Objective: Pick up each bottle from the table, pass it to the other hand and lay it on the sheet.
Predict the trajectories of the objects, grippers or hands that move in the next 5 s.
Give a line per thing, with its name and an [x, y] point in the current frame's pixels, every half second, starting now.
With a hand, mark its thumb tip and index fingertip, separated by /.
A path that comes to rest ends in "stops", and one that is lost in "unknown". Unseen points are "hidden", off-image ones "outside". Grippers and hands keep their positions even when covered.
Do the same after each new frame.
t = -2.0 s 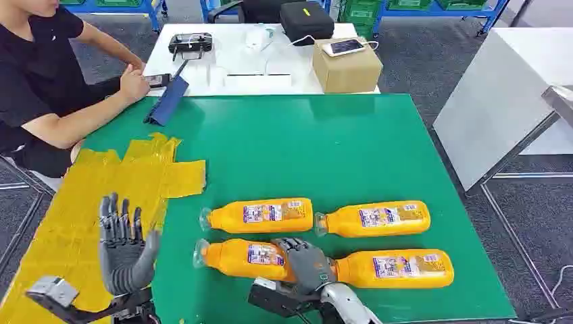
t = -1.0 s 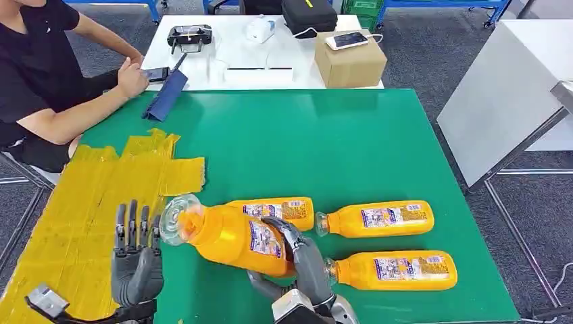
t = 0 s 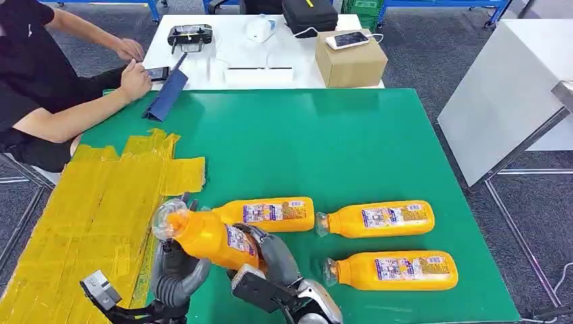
orange detergent bottle: [213, 240] [217, 256] [231, 250] [233, 249] [213, 253] [174, 259] [135, 265] [147, 251] [172, 232] [185, 218] [159, 222]
orange detergent bottle: [260, 216] [260, 216] [260, 216] [260, 216] [260, 216] [260, 216] [260, 216] [264, 212] [269, 207] [271, 203] [265, 203]
left robot hand: [207, 261]/[187, 193] [219, 264]/[195, 196] [253, 263]/[234, 204] [259, 263]/[238, 217] [241, 265]/[221, 224] [209, 266]/[193, 226] [177, 267]/[165, 227] [189, 255]/[185, 219] [212, 241]/[216, 209] [220, 230]/[231, 203] [169, 231]/[175, 200]
right robot hand: [233, 271]/[235, 226] [234, 285]/[233, 242] [239, 285]/[244, 242] [238, 285]/[244, 241] [237, 285]/[243, 235] [242, 283]/[246, 224] [248, 281]/[248, 213] [259, 252]/[259, 192] [272, 218]/[272, 169] [285, 192]/[285, 153] [290, 203]/[295, 165]
human hand on the left: [133, 60]/[147, 72] [137, 62]/[148, 72] [140, 65]/[150, 74] [141, 65]/[151, 74] [141, 64]/[151, 74] [140, 63]/[151, 72] [140, 62]/[150, 71] [143, 63]/[155, 72] [147, 64]/[162, 74] [146, 67]/[162, 77] [132, 79]/[144, 82]
human hand on the right: [128, 56]/[141, 59] [75, 22]/[89, 19] [70, 19]/[84, 14] [72, 20]/[86, 15] [72, 20]/[87, 16] [72, 21]/[86, 17] [72, 21]/[86, 18] [79, 23]/[93, 19] [88, 26]/[102, 21] [95, 34]/[109, 30] [95, 59]/[110, 59]

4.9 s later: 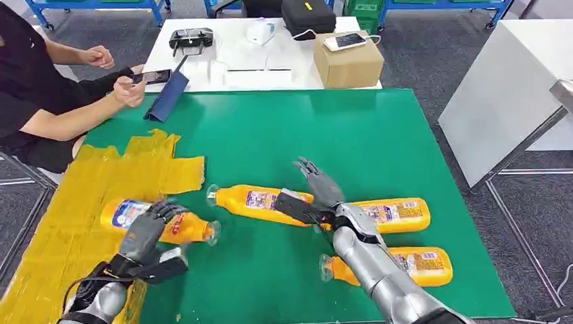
orange detergent bottle: [158, 222] [163, 224] [154, 218] [145, 212] [158, 159] [177, 93] [189, 86] stops
orange detergent bottle: [265, 204] [265, 197] [265, 197] [265, 197] [265, 197] [265, 197] [256, 199] [245, 200] [235, 202] [243, 174] [240, 163]
left robot hand: [177, 235]/[187, 209] [137, 218]/[126, 161] [135, 220]/[125, 162] [132, 222]/[124, 162] [132, 221]/[125, 161] [133, 220]/[126, 160] [140, 211]/[136, 152] [146, 204]/[146, 145] [144, 192]/[146, 133] [84, 189]/[74, 168] [110, 217]/[114, 201]
right robot hand: [291, 200]/[295, 162] [285, 213]/[295, 179] [281, 210]/[289, 172] [277, 207]/[283, 165] [277, 208]/[284, 166] [278, 209]/[286, 168] [273, 213]/[284, 176] [262, 216]/[273, 182] [256, 219]/[264, 189] [260, 212]/[273, 176] [256, 208]/[273, 169]
human hand on the left: [131, 79]/[143, 82] [136, 78]/[145, 82] [124, 121]/[127, 135] [112, 165]/[109, 188] [136, 147]/[143, 165] [170, 115]/[191, 123] [176, 105]/[199, 117] [128, 57]/[143, 68] [128, 58]/[141, 68] [124, 56]/[139, 67] [130, 57]/[142, 67]
human hand on the right: [95, 58]/[110, 58] [94, 60]/[108, 60] [95, 64]/[109, 64] [96, 67]/[109, 67] [96, 68]/[110, 69] [97, 69]/[111, 70] [104, 69]/[118, 70] [127, 62]/[138, 65] [132, 62]/[141, 64] stops

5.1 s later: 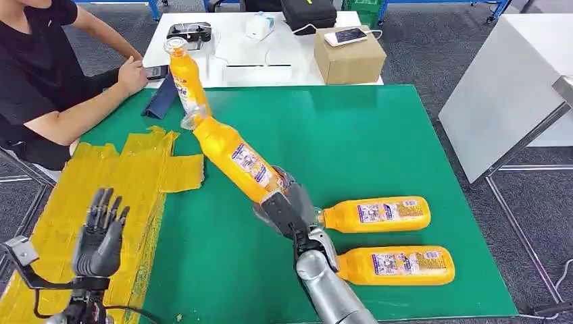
orange detergent bottle: [239, 161] [170, 176] [160, 194] [149, 212] [144, 222] [135, 229] [126, 240] [127, 246] [128, 249] [112, 249] [71, 250]
left robot hand: [120, 224]/[127, 208] [161, 254]/[163, 225] [151, 252]/[154, 226] [141, 250]/[144, 228] [148, 250]/[147, 225] [168, 252]/[159, 215] [172, 254]/[165, 210] [166, 256]/[164, 217] [162, 257]/[163, 223] [149, 254]/[141, 223] [119, 248]/[89, 220]
right robot hand: [255, 208]/[273, 167] [212, 220]/[220, 170] [207, 233]/[209, 183] [201, 246]/[199, 196] [198, 254]/[192, 203] [190, 259]/[184, 209] [181, 268]/[176, 220] [183, 275]/[177, 227] [184, 278]/[178, 231] [194, 276]/[193, 224] [221, 271]/[229, 207]

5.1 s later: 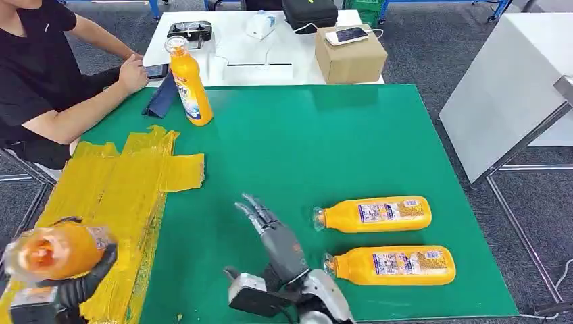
orange detergent bottle: [63, 251] [147, 269] [186, 251] [180, 242] [172, 242] [162, 216] [147, 172] [171, 100] [180, 103] [208, 126] [235, 149]
left robot hand: [113, 247]/[79, 219] [154, 285]/[150, 244] [186, 272]/[192, 229] [173, 258]/[175, 221] [130, 253]/[119, 213] [101, 252]/[92, 210] [90, 255]/[98, 218] [92, 254]/[102, 216] [90, 255]/[100, 215] [95, 249]/[106, 210] [100, 243]/[112, 204]
right robot hand: [227, 270]/[236, 204] [331, 257]/[343, 175] [329, 270]/[349, 192] [361, 305]/[367, 242] [381, 314]/[382, 257] [405, 310]/[411, 257] [439, 303]/[455, 256] [421, 292]/[436, 248] [405, 297]/[413, 246] [411, 294]/[414, 249] [417, 291]/[415, 251]
human hand on the left: [133, 56]/[144, 66] [133, 56]/[143, 66] [143, 60]/[153, 71] [138, 58]/[150, 66] [124, 112]/[134, 125] [120, 150]/[130, 171] [121, 150]/[136, 179] [166, 119]/[185, 132] [124, 52]/[141, 61] [160, 82]/[182, 90] [197, 112]/[224, 119]

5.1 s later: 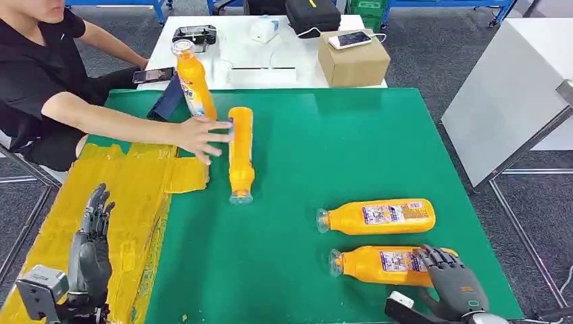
orange detergent bottle: [194, 88] [197, 88] [196, 89] [203, 89] [211, 89] [209, 87] [204, 83] [202, 81] stops
orange detergent bottle: [241, 153] [234, 158] [187, 129] [185, 112] [195, 100] [192, 100] [188, 96] stops
orange detergent bottle: [397, 266] [400, 268] [401, 264] [411, 264] [424, 266] [409, 260] [352, 238] [336, 217] [269, 191] [201, 209] [184, 227]
left robot hand: [101, 242]/[113, 203] [110, 238]/[122, 200] [116, 234]/[129, 196] [120, 230]/[133, 192] [123, 226]/[136, 187] [116, 232]/[128, 193] [101, 258]/[112, 215] [121, 260]/[128, 215] [182, 255]/[180, 205] [201, 255]/[191, 210] [217, 250]/[187, 183]
right robot hand: [418, 290]/[415, 251] [422, 291]/[419, 255] [418, 290]/[415, 247] [425, 290]/[427, 250] [434, 289]/[443, 257] [420, 285]/[427, 250] [368, 271]/[371, 224] [349, 252]/[355, 203] [289, 230]/[290, 183] [233, 242]/[227, 197] [215, 260]/[208, 218]
human hand on the left: [204, 118]/[232, 125] [215, 146]/[239, 135] [163, 118]/[189, 136] [161, 96]/[186, 126] [176, 81]/[197, 114] [155, 74]/[162, 64] [137, 58]/[156, 72] [128, 56]/[144, 70] [121, 56]/[141, 69] [123, 56]/[141, 69] [131, 56]/[143, 67]

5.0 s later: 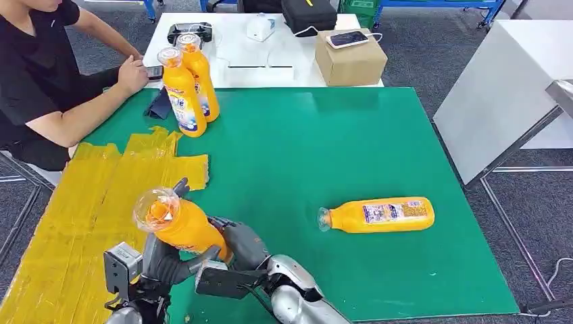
orange detergent bottle: [184, 227] [183, 233] [182, 234] [150, 245] [147, 255] [155, 246] [150, 235] [145, 228] [139, 221] [151, 168] [160, 110]
orange detergent bottle: [379, 216] [379, 216] [379, 216] [379, 216] [379, 216] [376, 216] [375, 217] [375, 217] [376, 218] [392, 217] [413, 216]
left robot hand: [217, 250]/[187, 183] [214, 253]/[192, 206] [212, 254]/[190, 217] [171, 266]/[161, 226] [161, 272]/[161, 234] [172, 258]/[177, 219] [174, 241]/[173, 196] [173, 229]/[158, 177] [173, 217]/[143, 158] [182, 204]/[152, 146] [193, 191]/[165, 132]
right robot hand: [215, 260]/[208, 218] [213, 265]/[205, 223] [215, 286]/[208, 227] [302, 272]/[306, 207] [375, 267]/[382, 201] [410, 265]/[414, 201] [411, 255]/[415, 197] [395, 245]/[401, 194] [380, 235]/[387, 191] [399, 234]/[405, 197] [424, 233]/[428, 204]
human hand on the left: [131, 56]/[143, 67] [134, 57]/[145, 68] [134, 57]/[145, 67] [129, 56]/[141, 67] [119, 53]/[133, 65] [98, 94]/[109, 104] [92, 141]/[97, 154] [100, 171]/[97, 194] [107, 200]/[97, 235] [127, 155]/[124, 188] [145, 106]/[154, 134]
human hand on the right: [132, 61]/[142, 61] [132, 61]/[142, 61] [132, 60]/[142, 60] [132, 60]/[142, 60] [133, 60]/[141, 64] [136, 67]/[142, 74] [136, 70]/[141, 76] [134, 67]/[140, 73] [133, 64]/[138, 71] [135, 66]/[141, 71] [138, 67]/[146, 72]

